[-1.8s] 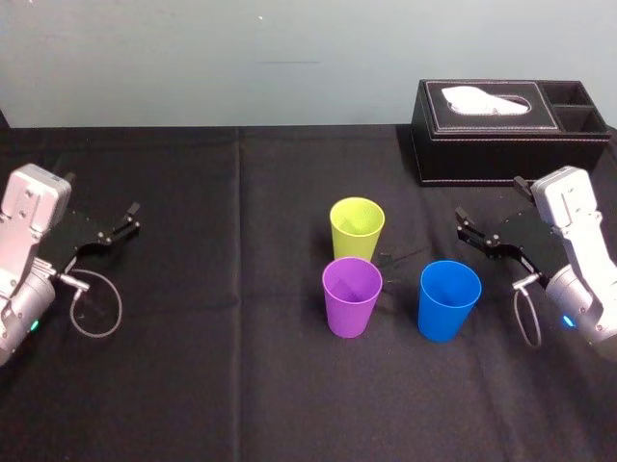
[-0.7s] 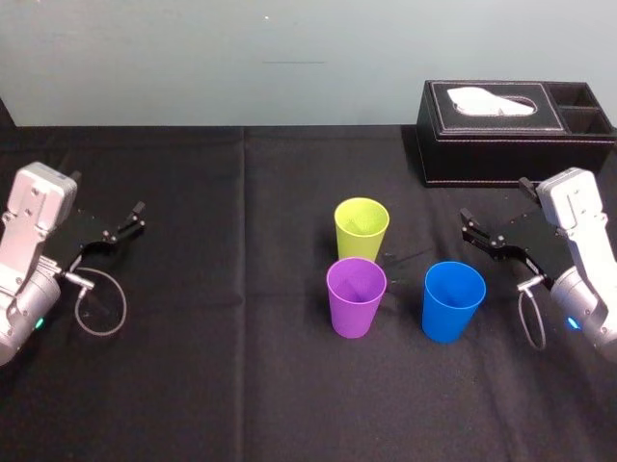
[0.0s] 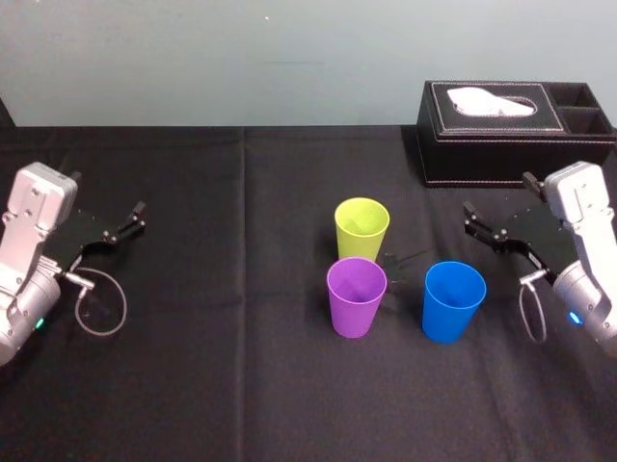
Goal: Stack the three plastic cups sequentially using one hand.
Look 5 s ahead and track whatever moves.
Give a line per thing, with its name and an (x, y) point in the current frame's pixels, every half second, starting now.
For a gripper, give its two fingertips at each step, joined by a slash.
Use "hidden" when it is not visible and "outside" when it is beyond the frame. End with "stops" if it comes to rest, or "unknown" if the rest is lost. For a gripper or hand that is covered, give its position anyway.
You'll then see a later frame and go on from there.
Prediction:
blue plastic cup: (453, 301) (453, 301) (453, 301) (453, 301) (453, 301) (453, 301) (453, 301) (453, 301) (453, 301) (450, 300) (459, 259)
robot's right gripper: (466, 204)/(521, 178) (479, 214)/(535, 189) (516, 283)/(574, 261) (471, 355)/(523, 324) (442, 338)/(493, 309) (425, 316)/(478, 292) (416, 300)/(469, 276) (413, 291)/(466, 268) (414, 290)/(464, 268) (418, 288)/(459, 270) (426, 245)/(467, 226)

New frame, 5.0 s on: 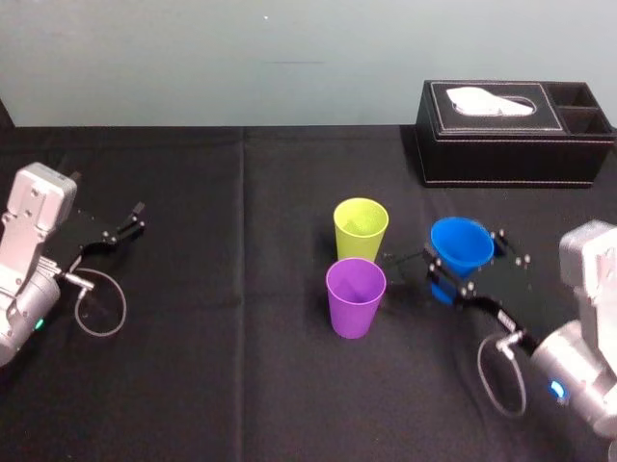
blue plastic cup: (459, 259) (419, 218) (379, 178) (364, 177) (356, 186) (353, 199) (354, 208) (355, 211) (356, 214) (358, 218) (359, 224)
robot's right gripper: (426, 245)/(467, 226) (404, 169)/(443, 151) (346, 156)/(381, 136) (329, 163)/(363, 143) (328, 174)/(361, 155) (327, 188)/(360, 169) (329, 196)/(362, 177) (327, 202)/(360, 183) (328, 205)/(360, 185) (326, 206)/(363, 183) (324, 206)/(367, 179)

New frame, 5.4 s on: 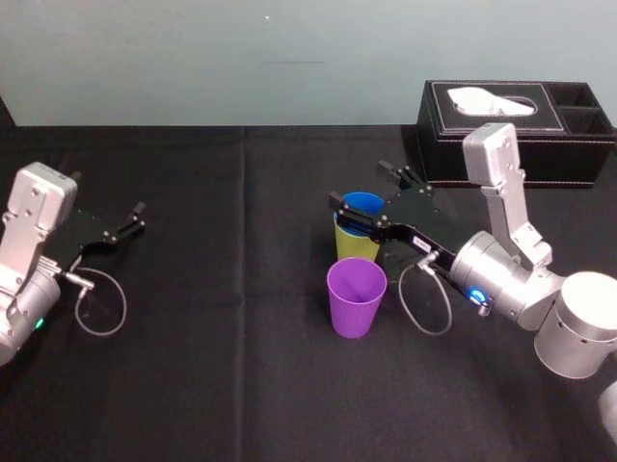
robot's right gripper: (329, 195)/(374, 168) (366, 207)/(411, 179) (410, 278)/(455, 247) (395, 324)/(437, 288) (363, 327)/(404, 290) (343, 313)/(384, 276) (327, 306)/(367, 269) (318, 300)/(359, 264) (313, 294)/(353, 259) (313, 293)/(353, 259) (318, 288)/(349, 262)

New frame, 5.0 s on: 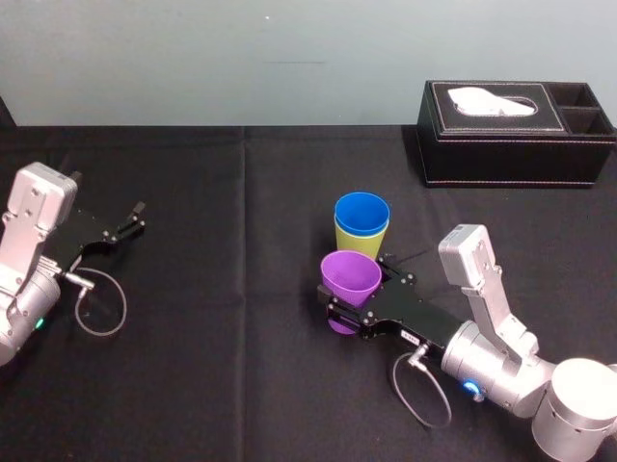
purple plastic cup: (348, 291) (358, 260) (363, 193) (358, 173) (356, 180) (355, 189) (355, 197) (357, 211) (360, 222) stops
robot's right gripper: (318, 288)/(349, 262) (324, 259)/(356, 231) (329, 194)/(362, 166) (331, 171)/(364, 145) (330, 178)/(362, 153) (330, 185)/(361, 161) (328, 195)/(359, 171) (326, 197)/(360, 171) (325, 198)/(367, 166) (373, 171)/(424, 146) (416, 186)/(472, 169)

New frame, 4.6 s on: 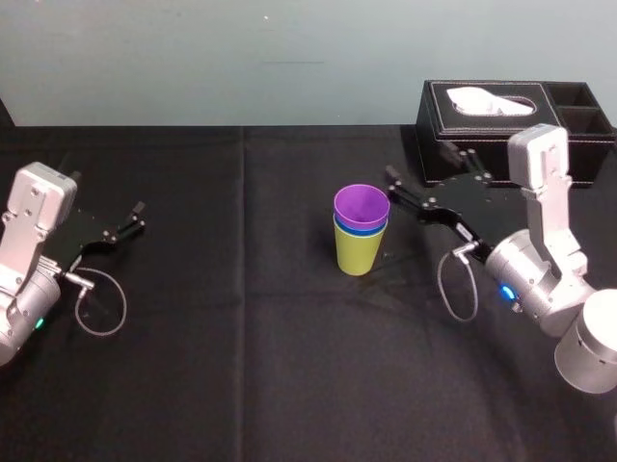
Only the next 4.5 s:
robot's right gripper: (386, 169)/(439, 147) (415, 192)/(470, 174) stops

